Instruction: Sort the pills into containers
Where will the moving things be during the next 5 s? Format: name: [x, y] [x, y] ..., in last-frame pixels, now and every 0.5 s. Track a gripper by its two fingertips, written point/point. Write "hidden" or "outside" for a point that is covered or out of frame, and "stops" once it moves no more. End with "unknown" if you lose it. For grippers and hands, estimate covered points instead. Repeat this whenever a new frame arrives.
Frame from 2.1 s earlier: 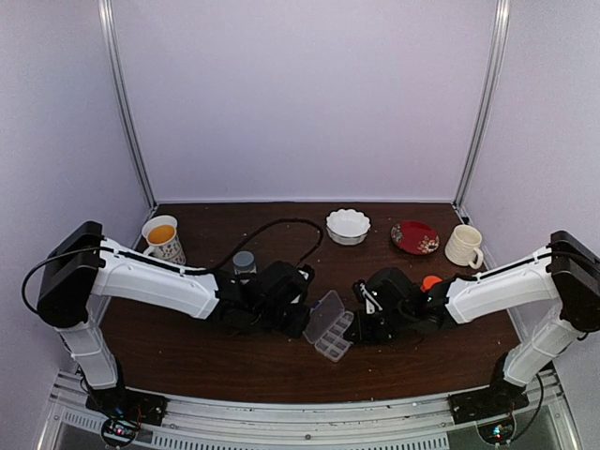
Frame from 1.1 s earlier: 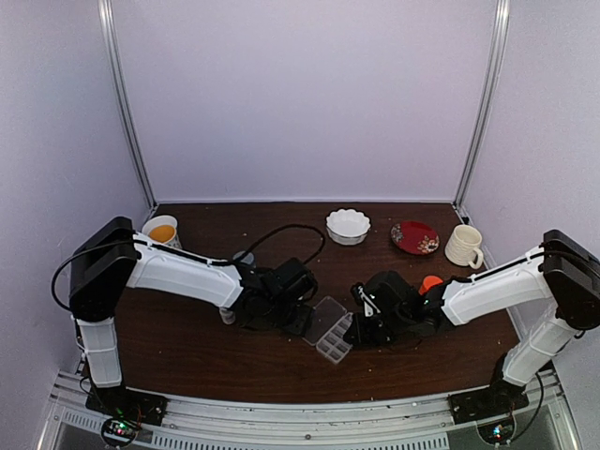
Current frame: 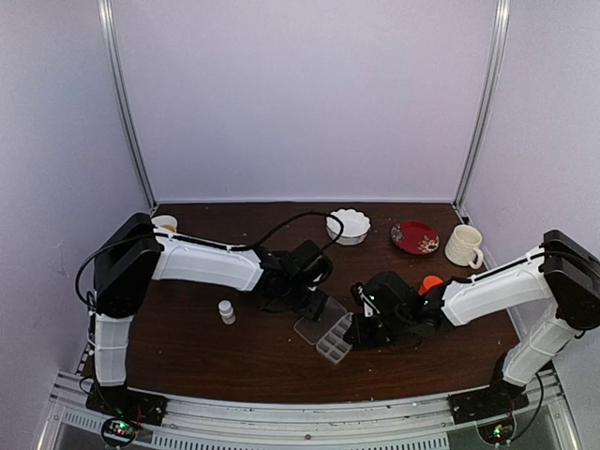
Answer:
clear plastic pill organizer: [325, 329] [330, 334] [336, 338] [325, 330] [318, 322] stops
robot's left gripper: [303, 302]/[322, 311] [307, 308]/[325, 318] [310, 311]/[328, 321] [297, 300]/[316, 309] [293, 291]/[312, 301] [278, 275]/[302, 285] [213, 280]/[251, 293] [207, 292]/[238, 301] [210, 302]/[236, 309] [214, 296]/[239, 303] [215, 256]/[252, 263]
robot's right gripper: [346, 339]/[346, 339] [355, 341]/[355, 341] [358, 342]/[358, 342] [344, 333]/[344, 333] [338, 320]/[339, 320] [347, 306]/[348, 306] [372, 285]/[377, 284] [394, 279]/[415, 279] [392, 283]/[413, 283] [388, 284]/[408, 284] [379, 284]/[404, 284]

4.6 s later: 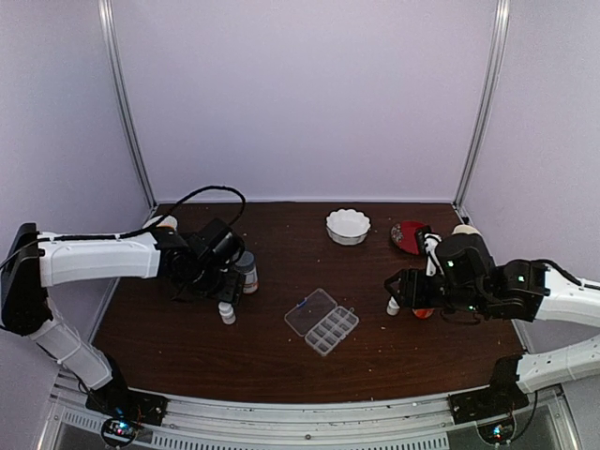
pill bottle with white and orange label: [247, 275] [247, 275] [247, 275] [247, 275] [247, 275] [247, 275] [247, 276] [263, 256] [282, 233] [296, 217] [299, 216]
grey bottle cap: [244, 260] [244, 260] [244, 260] hidden hidden hidden hidden [248, 236] [259, 215] [267, 199] [269, 198]
robot's left gripper: [213, 287]/[241, 293] [219, 253]/[256, 260] [228, 251]/[258, 258] [226, 255]/[256, 261] [230, 255]/[258, 261] [232, 258]/[256, 264] [235, 259]/[254, 263] [240, 237]/[258, 239] [256, 215]/[266, 211] [265, 201]/[270, 193] [267, 202]/[271, 194]
robot's right gripper: [386, 284]/[407, 284] [377, 282]/[405, 281] [377, 276]/[409, 273] [367, 281]/[400, 277] [364, 274]/[398, 271] [364, 270]/[398, 266] [363, 270]/[397, 265] [335, 271]/[360, 264] [325, 256]/[341, 242] [313, 244]/[324, 230] [313, 233]/[319, 224]

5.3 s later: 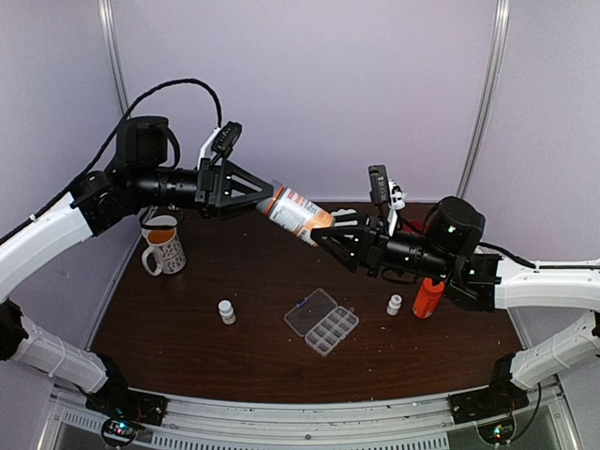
pill bottle with white and orange label: [300, 217] [303, 226] [306, 235] [307, 243] [302, 246] [296, 248] [296, 248] [306, 233] [315, 222] [317, 223] [318, 235]
grey bottle cap: [270, 198] [272, 209] [273, 220] [274, 230] [267, 234] [261, 237] [261, 237] [270, 220] [279, 209] [279, 214] [283, 224]
robot's left gripper: [268, 201]/[271, 192] [266, 209]/[271, 194] [253, 174]/[259, 169] [239, 176]/[228, 244] [263, 196]/[250, 264] [267, 208]/[255, 259] [266, 219]/[257, 256] [275, 207]/[268, 240] [278, 196]/[278, 206] [279, 219]/[283, 205] [246, 180]/[250, 177]
robot's right gripper: [313, 234]/[319, 224] [311, 239]/[324, 217] [324, 242]/[333, 223] [327, 263]/[330, 248] [317, 263]/[320, 248] [316, 265]/[318, 250] [315, 262]/[317, 249] [322, 253]/[327, 233] [329, 236]/[338, 207] [331, 246]/[342, 214] [332, 257]/[341, 230]

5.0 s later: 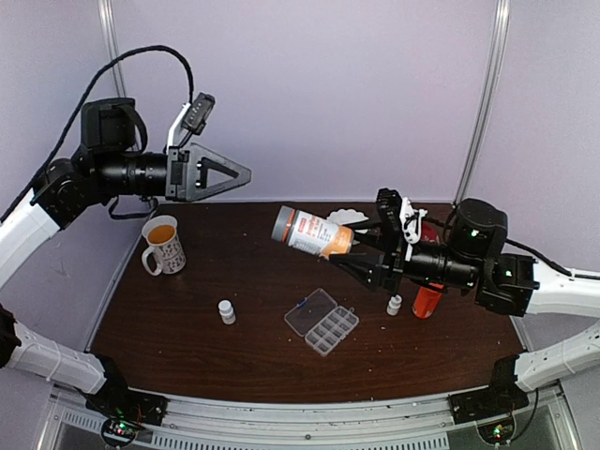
pill bottle with white and orange label: [318, 235] [316, 238] [309, 244] [300, 251] [297, 249] [303, 237] [316, 228] [333, 240] [351, 266] [361, 286] [362, 299]
grey bottle cap: [283, 224] [279, 227] [270, 233] [261, 242] [257, 239] [260, 224] [251, 196] hidden hidden hidden hidden
robot's left gripper: [246, 180]/[250, 177] [238, 183]/[232, 250] [261, 203]/[250, 273] [266, 208]/[256, 270] [264, 220]/[257, 258] [267, 219]/[259, 256] [252, 178]/[250, 193] [232, 201]/[245, 210] [233, 242]/[251, 252] [252, 272]/[269, 281] [251, 298]/[268, 307]
robot's right gripper: [332, 257]/[341, 230] [332, 261]/[336, 242] [325, 264]/[326, 245] [317, 268]/[318, 251] [316, 266]/[316, 249] [320, 262]/[323, 238] [334, 248]/[344, 220] [348, 253]/[360, 231] [364, 286]/[374, 270] [376, 302]/[387, 290] [371, 314]/[383, 304]

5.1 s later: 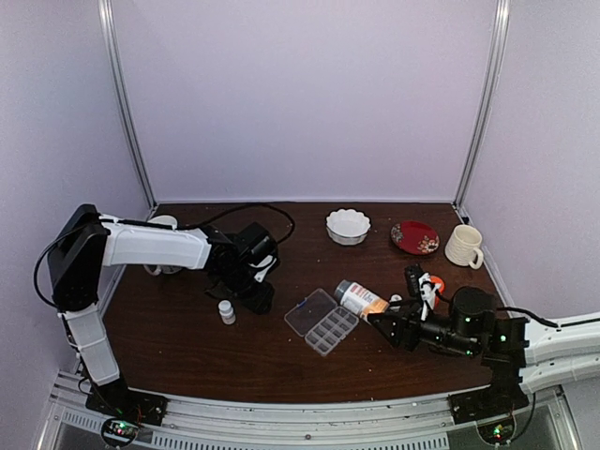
pill bottle with white and orange label: [362, 301] [361, 312] [359, 318] [359, 317] [363, 311] [365, 311] [362, 318] stops
robot's left gripper: [251, 300]/[267, 309] [252, 306]/[269, 315] [245, 300]/[275, 315] [244, 266]/[277, 278] [270, 282]/[292, 289] [282, 306]/[300, 313] [286, 316]/[298, 320] [292, 315]/[297, 316] stops
robot's right gripper: [370, 316]/[383, 307] [369, 326]/[381, 317] [366, 332]/[378, 322] [366, 331]/[378, 321] [368, 325]/[381, 317] [371, 324]/[385, 317] stops

